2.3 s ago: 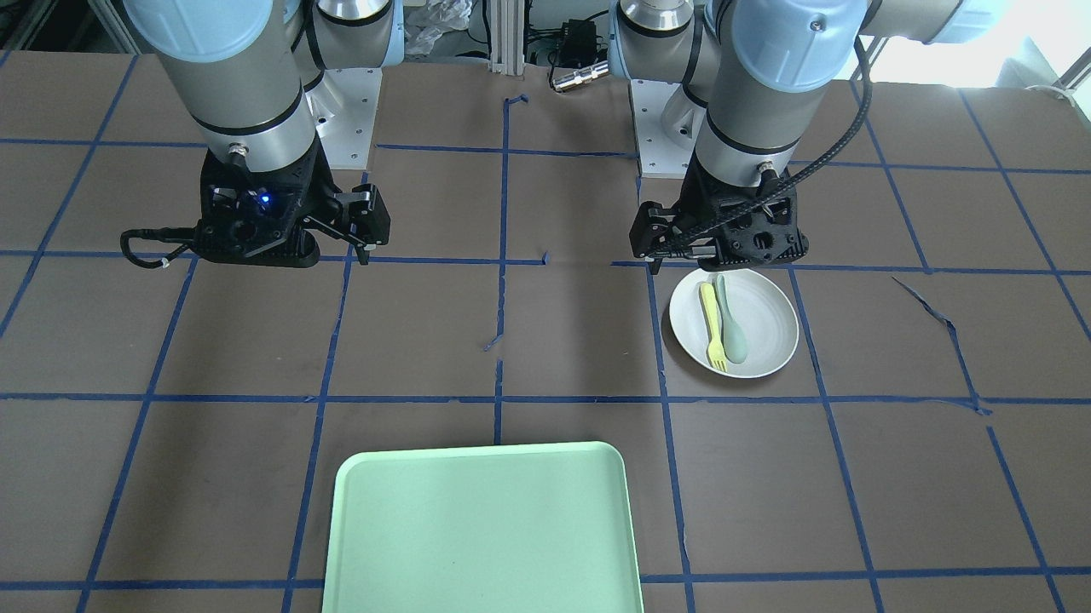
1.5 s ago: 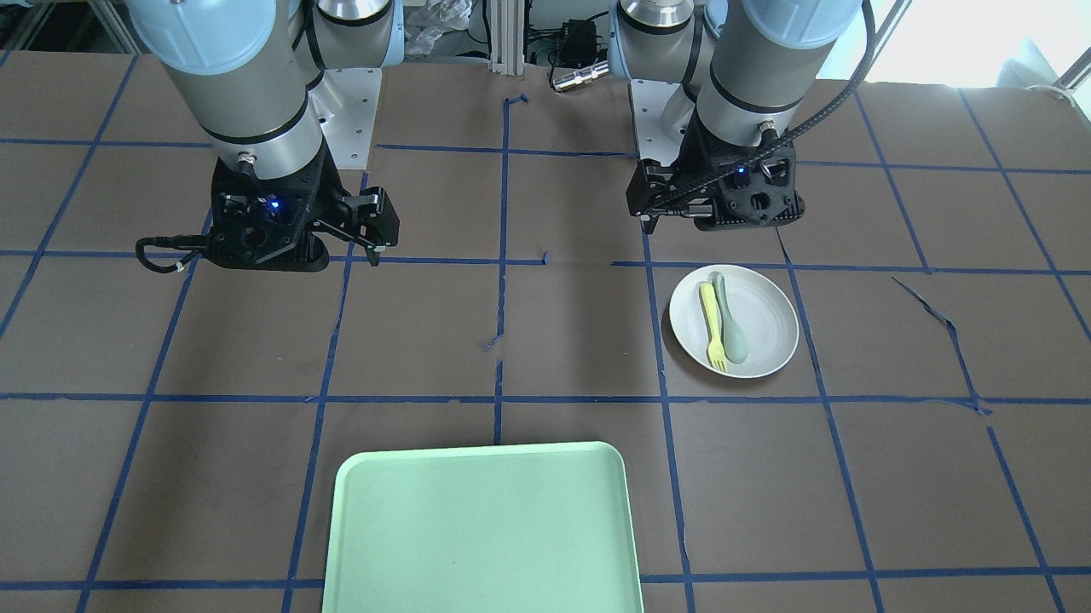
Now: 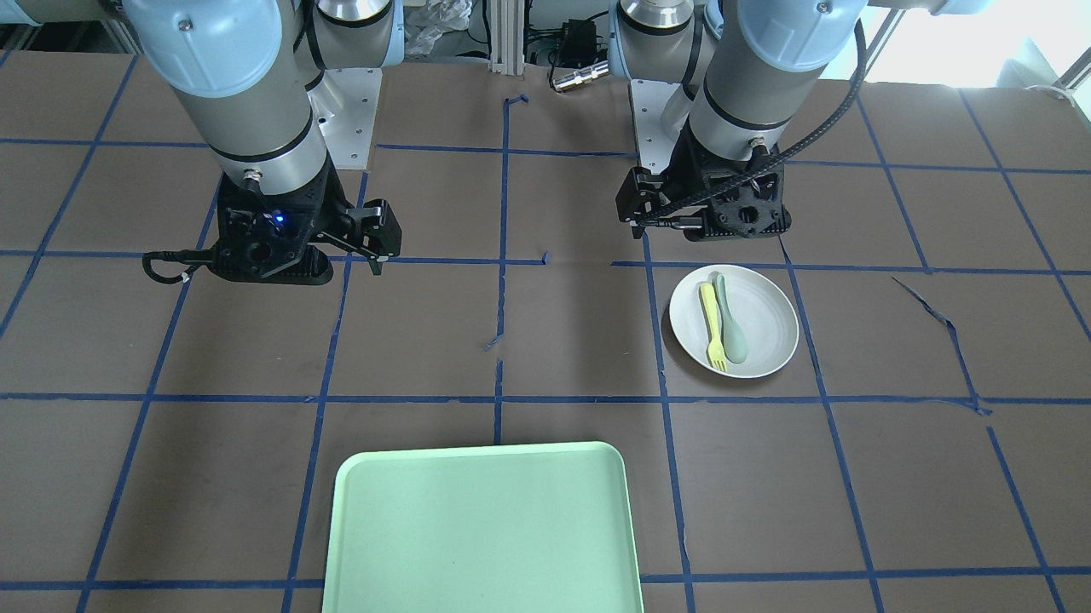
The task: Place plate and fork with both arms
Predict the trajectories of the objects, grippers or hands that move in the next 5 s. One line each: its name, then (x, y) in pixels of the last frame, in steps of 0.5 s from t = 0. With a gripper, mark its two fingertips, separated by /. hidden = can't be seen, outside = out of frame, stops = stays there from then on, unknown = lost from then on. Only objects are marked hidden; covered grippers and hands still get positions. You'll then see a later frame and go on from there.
robot's left gripper: (711, 228)/(638, 233) (711, 230)/(638, 236) (712, 239)/(639, 245) (712, 243)/(639, 250) (722, 265)/(650, 273) (785, 280)/(718, 288) (832, 300)/(773, 307) (831, 316)/(779, 318) (815, 321)/(772, 320) (802, 323)/(768, 322) (794, 328)/(775, 325)

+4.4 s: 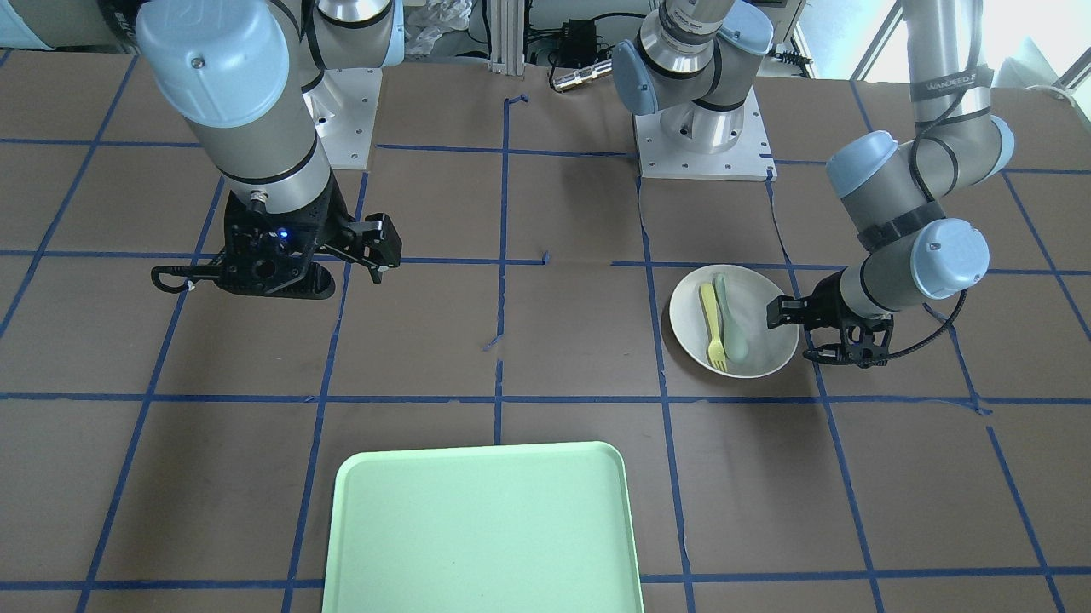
white round plate: (735, 322) (737, 325) (739, 328) (742, 342) (702, 389) (606, 475) (539, 523) (503, 534) (488, 538) stops
yellow plastic fork: (713, 325) (715, 329) (717, 333) (715, 349) (672, 396) (578, 483) (513, 531) (478, 542) (464, 547) stops
pale green spoon: (730, 320) (733, 323) (736, 326) (733, 341) (692, 386) (599, 468) (535, 516) (501, 529) (486, 535) stops
robot's left gripper: (804, 323)/(768, 321) (798, 327)/(770, 324) (795, 332)/(790, 331) (806, 339)/(804, 339) (786, 375)/(784, 375) (676, 470)/(673, 469) (603, 529)/(600, 529) (569, 532)/(565, 532) (570, 541)/(555, 539) (674, 505)/(605, 498) (755, 363)/(678, 360)
robot's right gripper: (376, 277)/(295, 272) (376, 278)/(294, 273) (375, 282)/(293, 278) (373, 283)/(291, 279) (373, 283)/(290, 279) (372, 282)/(290, 279) (371, 282)/(289, 279) (371, 282)/(289, 279) (371, 284)/(288, 280) (377, 327)/(294, 324) (394, 410)/(314, 404)

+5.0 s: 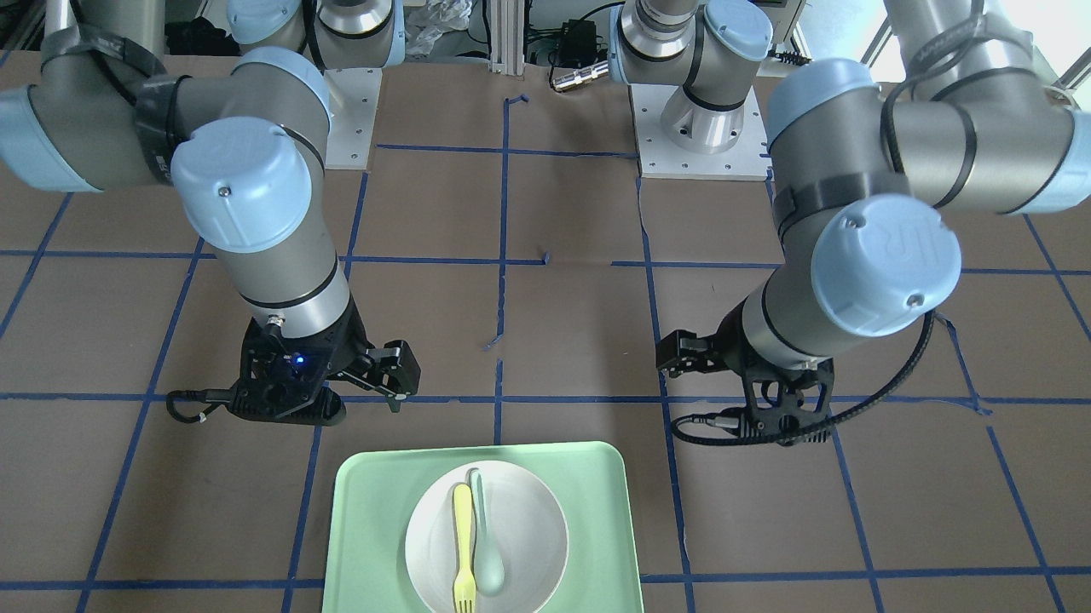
robot's left gripper: (750, 376)/(674, 372) (762, 320)/(684, 317) (756, 313)/(680, 311) (751, 309)/(677, 307) stops
robot's right gripper: (392, 401)/(311, 396) (411, 476)/(369, 474) (446, 521)/(404, 522) (454, 522)/(415, 526) (464, 517)/(434, 522) (466, 518)/(439, 522) (472, 516)/(443, 521) (473, 525)/(441, 530) (470, 532)/(438, 537) (469, 533)/(439, 537) (460, 533)/(452, 535)

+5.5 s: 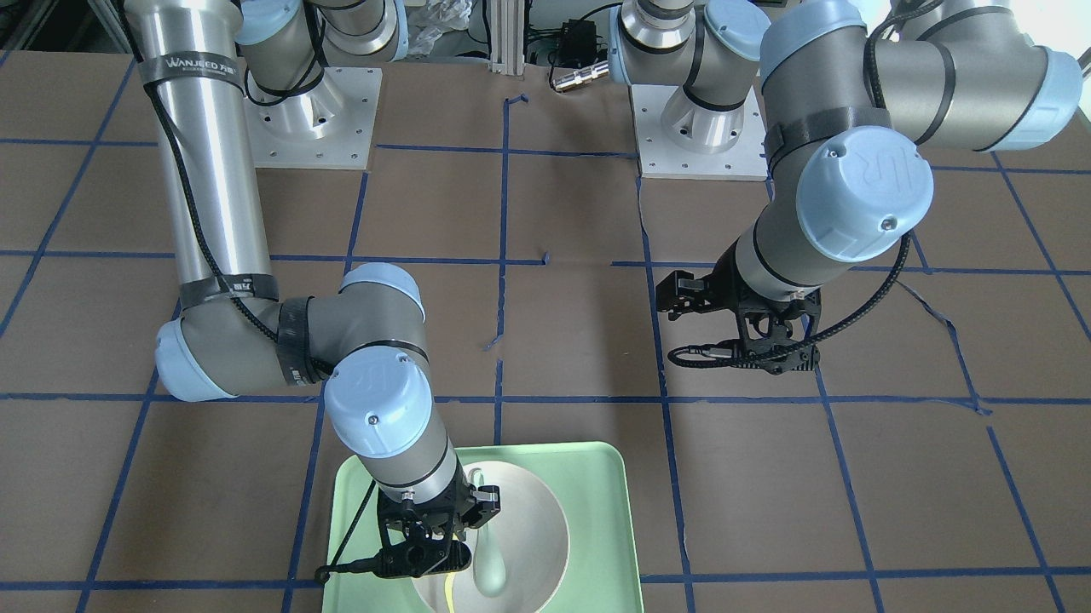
yellow plastic fork: (453, 553) (418, 556) (386, 558) (390, 559) (402, 560) stops
robot's left gripper: (747, 315)/(674, 313) (749, 315)/(676, 313) (750, 313)/(676, 311) (749, 313)/(676, 311) (749, 312)/(676, 310) (749, 313)/(676, 313) (748, 323)/(673, 327) (753, 312)/(675, 316) (765, 302)/(684, 305) (765, 289)/(684, 292) (765, 290)/(684, 292)
robot's right gripper: (457, 535)/(450, 536) (404, 543)/(397, 544) (388, 547)/(381, 549) (394, 547)/(386, 548) (404, 541)/(348, 551) (361, 510)/(284, 521) (313, 400)/(224, 407) (327, 283)/(234, 285) (356, 266)/(266, 267) (341, 267)/(250, 266) (342, 267)/(252, 265)

